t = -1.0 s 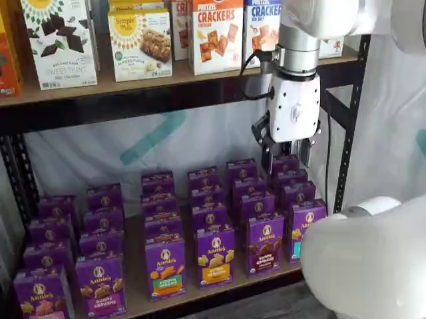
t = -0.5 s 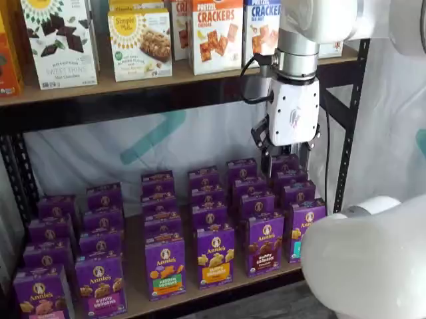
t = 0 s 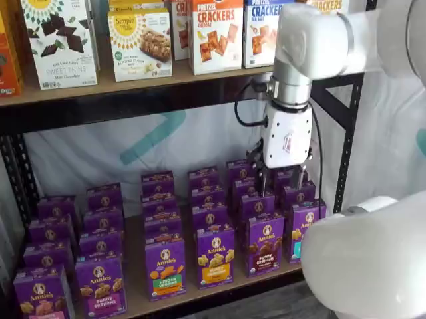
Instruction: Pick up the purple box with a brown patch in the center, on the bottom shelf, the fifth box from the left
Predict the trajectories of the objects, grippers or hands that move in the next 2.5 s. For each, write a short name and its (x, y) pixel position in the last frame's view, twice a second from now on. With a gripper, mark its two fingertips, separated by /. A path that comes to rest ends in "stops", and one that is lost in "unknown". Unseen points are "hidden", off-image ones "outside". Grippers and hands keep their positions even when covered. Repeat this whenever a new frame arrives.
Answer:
white gripper with black fingers: (262, 197)/(298, 190) (255, 216)/(290, 210) (249, 233)/(283, 227) (248, 239)/(280, 234) (246, 236)/(276, 232) (244, 232)/(271, 227)

